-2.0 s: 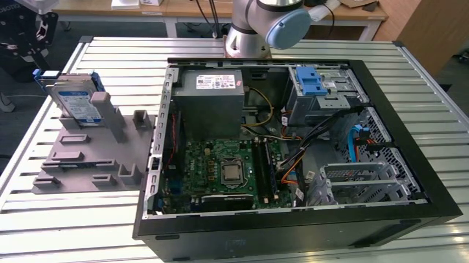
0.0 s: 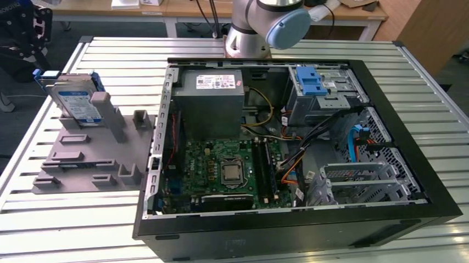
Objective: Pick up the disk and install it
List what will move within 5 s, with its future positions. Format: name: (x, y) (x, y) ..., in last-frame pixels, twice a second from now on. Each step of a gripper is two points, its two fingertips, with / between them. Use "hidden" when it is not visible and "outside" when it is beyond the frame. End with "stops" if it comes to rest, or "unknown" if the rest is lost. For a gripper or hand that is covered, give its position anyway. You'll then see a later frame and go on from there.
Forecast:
black two-finger gripper: (40, 74)/(48, 64) (40, 74)/(47, 65) (40, 75)/(47, 65) (40, 75)/(47, 65) (40, 76)/(47, 65) (40, 77)/(48, 66) (40, 80)/(52, 68) (42, 83)/(55, 70) (44, 86)/(57, 72) (47, 89)/(59, 74) (49, 91)/(60, 75)

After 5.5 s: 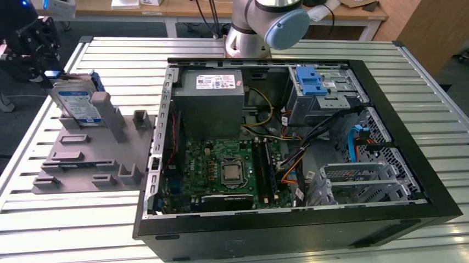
black two-finger gripper: (51, 92)/(62, 77) (51, 93)/(62, 77) (51, 93)/(62, 78) (52, 93)/(62, 78) (53, 95)/(63, 79) (54, 96)/(64, 80) (56, 98)/(65, 81) stops

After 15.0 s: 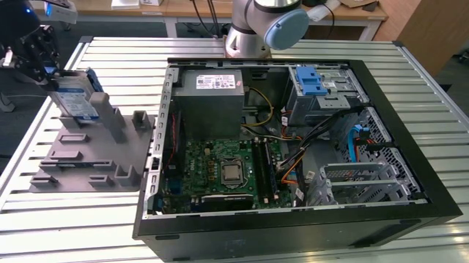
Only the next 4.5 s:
hard disk in blue caddy: (73, 96) (72, 94) (70, 91) (70, 90) (68, 88) (67, 87) stops
black two-finger gripper: (57, 92)/(59, 86) (56, 89)/(58, 84) (54, 87)/(56, 81) (53, 85)/(55, 79) (51, 83)/(53, 77) (50, 82)/(52, 76) stops

